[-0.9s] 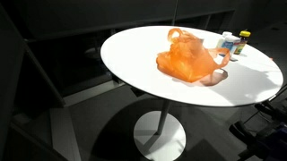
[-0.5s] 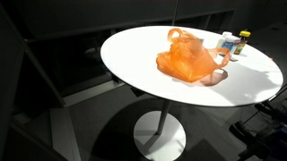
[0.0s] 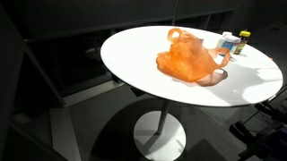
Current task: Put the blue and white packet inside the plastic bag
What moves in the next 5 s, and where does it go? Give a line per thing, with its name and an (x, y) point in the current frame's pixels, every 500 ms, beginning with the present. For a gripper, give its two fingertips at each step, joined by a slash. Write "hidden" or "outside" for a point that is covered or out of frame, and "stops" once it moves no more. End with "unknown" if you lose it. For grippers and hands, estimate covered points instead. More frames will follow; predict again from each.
blue and white packet: (229, 46) (229, 46) (229, 46) (229, 46) (229, 46) (229, 46) (231, 46) (226, 40) (226, 32) (223, 32) (212, 34)
gripper: outside outside (269, 12)/(254, 9) (257, 23)/(242, 22) (249, 33)/(234, 33) (245, 39)/(230, 39) (238, 43)/(231, 44) (233, 35)/(226, 36) (233, 27)/(227, 28) (230, 28)/(224, 29) (219, 29)/(214, 30)

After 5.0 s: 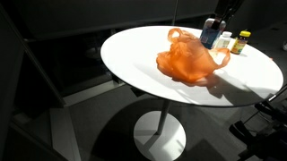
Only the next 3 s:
blue and white packet: (212, 34) (210, 32) (207, 42) (199, 52) (197, 55) (196, 57) (195, 58)
gripper: (219, 29)/(214, 30) (217, 27)/(214, 27) (213, 37)/(210, 39) (206, 43)/(203, 46) (201, 45)/(197, 48) (204, 43)/(198, 47) (217, 23)/(212, 22)

